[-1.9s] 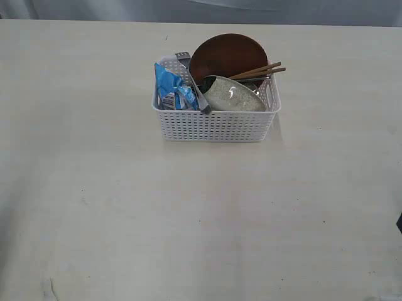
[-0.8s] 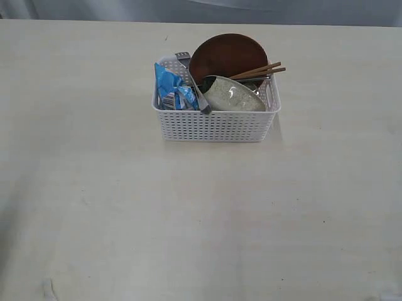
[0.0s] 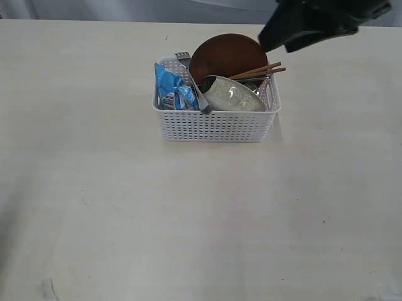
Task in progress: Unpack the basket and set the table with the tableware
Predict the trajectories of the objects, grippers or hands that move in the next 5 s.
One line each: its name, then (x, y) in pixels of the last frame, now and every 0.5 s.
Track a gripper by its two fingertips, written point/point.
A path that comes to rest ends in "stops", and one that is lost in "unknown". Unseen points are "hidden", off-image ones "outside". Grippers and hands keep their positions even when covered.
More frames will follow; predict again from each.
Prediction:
white plastic basket: (216, 100) (216, 100) (216, 100) (216, 100) (222, 101) (218, 101) (212, 102) (208, 102) (205, 103) stops
pale ceramic bowl: (233, 98) (233, 98) (233, 98) (233, 98) (239, 99) (232, 98) (223, 96) (218, 97) (217, 89) (225, 70) (266, 43)
shiny steel cup: (242, 94) (242, 94) (242, 94) (242, 94) (252, 93) (247, 92) (238, 92) (234, 90) (229, 80) (238, 59) (277, 29)
blue snack packet: (175, 90) (175, 90) (175, 90) (175, 90) (181, 89) (176, 86) (168, 84) (163, 82) stops
steel fork: (193, 83) (193, 83) (193, 83) (193, 83) (199, 82) (194, 81) (186, 80) (182, 80) stops
wooden chopstick: (239, 76) (239, 76) (239, 76) hidden hidden hidden hidden (239, 77) (236, 83) stops
wooden chopstick: (242, 77) (242, 77) (242, 77) (242, 77) hidden hidden hidden (238, 80) (233, 87) (231, 89) (231, 89)
steel table knife: (234, 82) (234, 82) (234, 82) hidden hidden hidden hidden hidden (225, 93) stops
robot's right gripper: (258, 46)/(283, 48) (225, 73)/(249, 73) (222, 86)/(242, 83) (220, 98)/(236, 96) (223, 98)/(225, 97) (212, 95)/(214, 95) (198, 85)/(199, 85) (195, 98)/(196, 97) (196, 93)/(198, 92) (203, 78)/(205, 76) (236, 56)/(237, 54)

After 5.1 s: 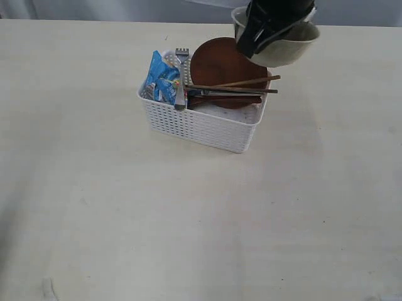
white plastic basket: (204, 103) (204, 103) (204, 103) (204, 103) (204, 103) (204, 103) (204, 103) (204, 103) (198, 96) (190, 86) (190, 86)
pale ceramic bowl: (276, 38) (332, 79) (324, 144) (301, 169) (304, 177) (305, 182) stops
shiny steel cup: (286, 23) hidden hidden hidden hidden hidden hidden (309, 179) stops
brown round plate: (229, 73) (229, 73) (229, 73) (229, 73) (229, 73) (229, 73) (229, 73) (229, 73) (224, 67) (215, 58) (215, 58)
blue snack packet: (164, 80) (164, 80) (164, 80) (164, 80) (164, 80) (164, 80) (164, 80) (164, 80) (160, 73) (154, 63) (154, 63)
steel fork: (181, 79) (181, 79) (181, 79) (181, 79) (181, 79) (181, 79) (181, 79) (181, 79) (176, 72) (170, 61) (170, 61)
wooden chopstick: (235, 84) (235, 84) (235, 84) (235, 84) (235, 84) (235, 84) (235, 84) (235, 84) (229, 78) (220, 69) (220, 69)
wooden chopstick: (231, 89) (231, 89) (231, 89) (231, 89) (231, 89) (231, 89) (231, 89) (231, 89) (225, 83) (215, 74) (215, 74)
steel table knife: (225, 93) (225, 93) (225, 93) (225, 93) (225, 93) (225, 93) (225, 93) (225, 93) (219, 87) (210, 78) (210, 78)
dark wooden spoon: (224, 100) (224, 100) (224, 100) (224, 100) (224, 100) (224, 100) (224, 100) (224, 100) (218, 94) (210, 85) (210, 85)
robot's right gripper: (248, 52)/(250, 50) (312, 94)/(314, 92) (297, 161)/(299, 158) (274, 187)/(276, 185) (280, 200)/(282, 197) (285, 218)/(287, 213) (282, 240)/(297, 209) (257, 154)/(261, 151) (240, 129)/(240, 129) (284, 134)/(322, 120) (295, 187)/(344, 168)

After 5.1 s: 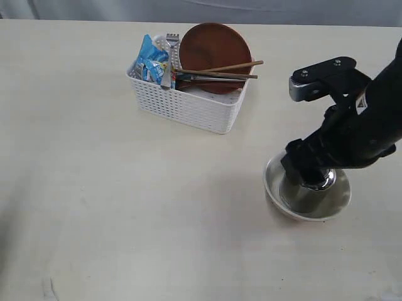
shiny steel cup: (309, 179) (309, 179) (309, 179) (308, 179) (308, 170) (309, 135) (320, 104) (356, 104) (355, 124) (332, 129) (321, 129)
robot's right gripper: (291, 182)/(341, 164) (284, 189)/(331, 172) (285, 195)/(331, 178) (287, 193)/(326, 178) (287, 186)/(327, 171) (291, 141)/(334, 124) (284, 111)/(321, 72) (357, 129)/(387, 94) (343, 141)/(369, 109) (304, 141)/(333, 115) (294, 141)/(323, 117)

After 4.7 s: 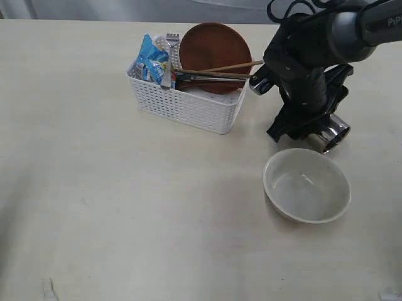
shiny steel cup: (324, 130) (318, 129) (309, 128) (297, 128) (292, 129) (291, 130) (291, 130) (291, 130) (289, 132) (293, 114) (301, 94)
robot's right gripper: (302, 141)/(331, 115) (289, 140)/(319, 117) (281, 141)/(312, 120) (271, 134)/(304, 115) (266, 138)/(299, 121) (258, 143)/(307, 119) (257, 152)/(307, 130) (256, 155)/(304, 132) (265, 152)/(299, 136) (277, 129)/(312, 109) (271, 105)/(310, 96)

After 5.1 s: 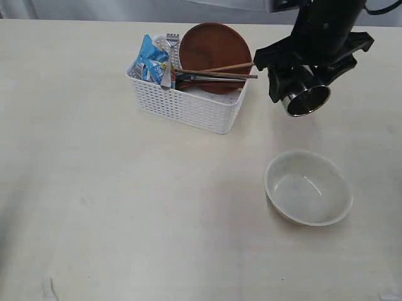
shiny steel cup: (302, 90) (271, 70) (227, 133) (223, 147) (225, 146) (225, 146) (218, 134) (205, 150) (192, 166) (183, 179) (182, 179)
robot's left gripper: outside outside outside outside outside outside outside outside (135, 137)/(135, 137) (145, 129)/(145, 129) (161, 146)/(161, 146)
robot's right gripper: (271, 102)/(311, 94) (244, 74)/(286, 71) (183, 157)/(224, 135) (188, 165)/(227, 140) (189, 166)/(227, 139) (189, 166)/(227, 139) (183, 153)/(222, 128) (186, 158)/(223, 131) (182, 206)/(200, 164) (171, 213)/(189, 173) (168, 212)/(187, 172)

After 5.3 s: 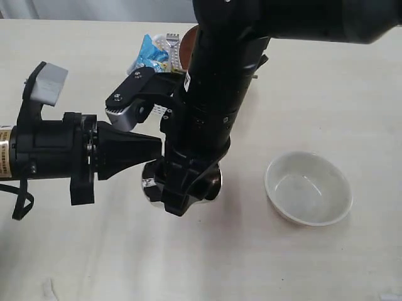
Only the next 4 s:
white plastic basket: (190, 86) (190, 86) (190, 86) (190, 86) (190, 86) (190, 86) (190, 86) (162, 76) (139, 68)
shiny steel cup: (182, 179) (150, 147) (143, 138) (175, 135) (176, 136) (215, 119) (281, 91) (240, 85) (210, 88)
brown round plate: (215, 58) (215, 58) (215, 58) (215, 58) (215, 58) (215, 58) (215, 58) (189, 50) (167, 44)
blue snack packet: (154, 63) (154, 63) hidden hidden hidden (154, 63) (154, 63) (129, 54) (108, 45)
steel fork: (170, 61) hidden hidden (170, 61) (170, 61) (170, 61) (170, 61) (144, 51) (121, 42)
wooden chopstick: hidden (220, 69) (220, 69) (220, 69) (220, 69) (220, 69) (220, 69) (194, 61) (171, 54)
wooden chopstick: (215, 74) (215, 74) (215, 74) (215, 74) (215, 74) (215, 74) (215, 74) (189, 67) (166, 62)
steel table knife: hidden (210, 78) (210, 78) (210, 78) (210, 78) (210, 78) (210, 78) (181, 70) (157, 63)
dark wooden spoon: hidden (210, 85) (210, 85) (210, 85) (210, 85) hidden (210, 85) (181, 76) (156, 69)
robot's left gripper: (162, 151)/(162, 151) (156, 156)/(156, 156) (146, 136)/(146, 136) (152, 131)/(152, 131) (144, 147)/(144, 147) (139, 143)/(139, 143) (138, 139)/(138, 139) (137, 136)/(137, 136) (133, 134)/(133, 134)
robot's right gripper: (168, 211)/(186, 171) (149, 185)/(170, 146) (138, 171)/(163, 135) (159, 168)/(180, 132) (160, 171)/(180, 135) (210, 140)/(235, 113) (265, 114)/(298, 102) (226, 96)/(256, 85) (192, 105)/(218, 90)

